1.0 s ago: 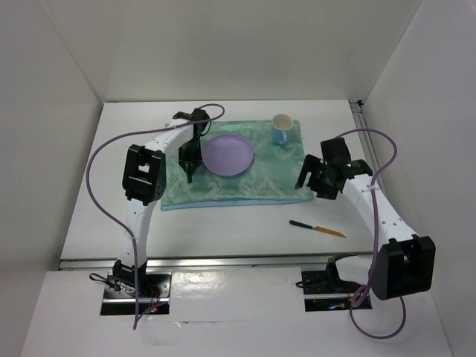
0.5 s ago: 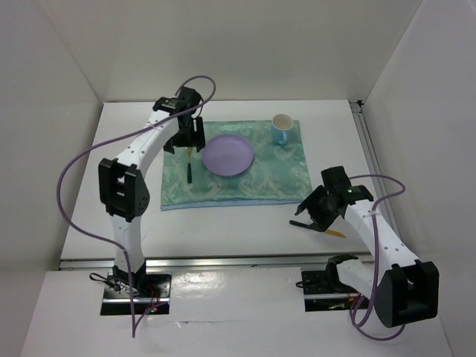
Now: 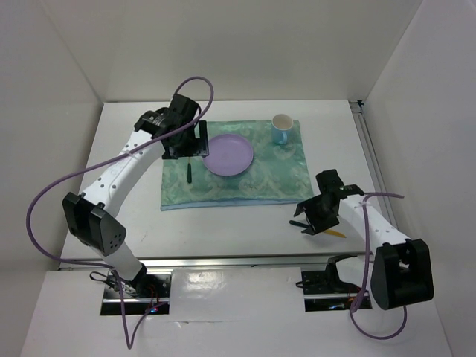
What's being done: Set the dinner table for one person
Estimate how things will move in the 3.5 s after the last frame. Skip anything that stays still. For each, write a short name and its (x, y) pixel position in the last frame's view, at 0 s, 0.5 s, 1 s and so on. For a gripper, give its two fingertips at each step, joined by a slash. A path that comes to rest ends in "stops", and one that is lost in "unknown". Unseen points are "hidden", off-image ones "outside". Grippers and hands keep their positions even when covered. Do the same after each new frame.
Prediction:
knife with gold blade and dark green handle: (318, 229) (318, 229) (325, 213) (304, 171) (283, 170) (278, 166) stops
robot's left gripper: (178, 157)/(204, 155) (177, 159)/(203, 156) (177, 159)/(202, 156) (177, 159)/(203, 157) (177, 160)/(202, 159) (176, 161)/(201, 160) (175, 162)/(200, 161) (168, 161)/(193, 159)
robot's right gripper: (296, 216)/(303, 231) (298, 221)/(302, 232) (310, 219)/(312, 223) (294, 185)/(298, 186) (282, 182)/(285, 182) (279, 180)/(283, 180) (276, 179)/(286, 179) (288, 146)/(313, 151)

